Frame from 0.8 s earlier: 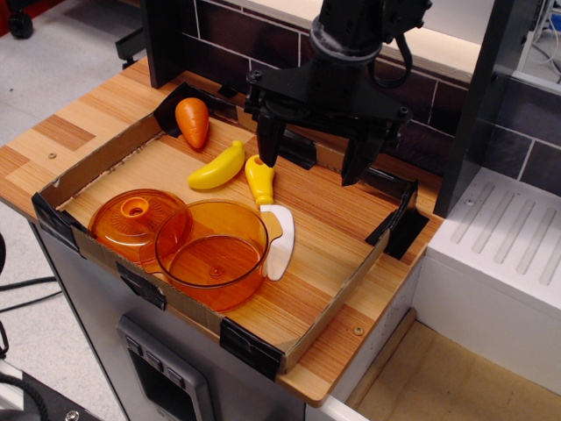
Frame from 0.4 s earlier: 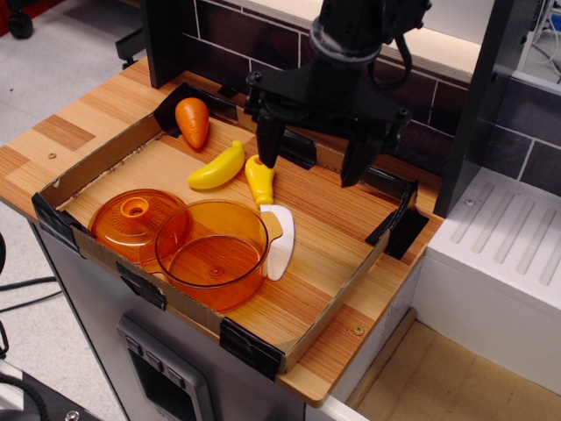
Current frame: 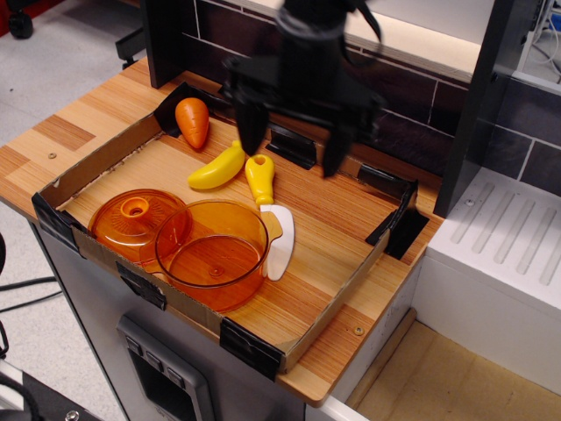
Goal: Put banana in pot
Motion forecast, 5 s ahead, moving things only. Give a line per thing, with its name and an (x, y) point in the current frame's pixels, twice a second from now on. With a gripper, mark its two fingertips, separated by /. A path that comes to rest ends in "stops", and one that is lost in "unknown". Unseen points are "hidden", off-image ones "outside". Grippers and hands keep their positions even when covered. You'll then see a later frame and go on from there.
yellow toy banana: (219, 168) (219, 168) (219, 168) (219, 168) (219, 168) (218, 168) (217, 158) (213, 114) (210, 149) (214, 192) (218, 234)
black robot gripper: (251, 155)/(330, 176) (211, 122)/(273, 146) (182, 128)/(232, 156) (187, 143)/(234, 171) (187, 158)/(232, 187) (190, 168)/(224, 192) (193, 163)/(216, 182) (188, 119)/(214, 139) (178, 160)/(201, 183) (178, 178)/(206, 211) (178, 196)/(211, 239)

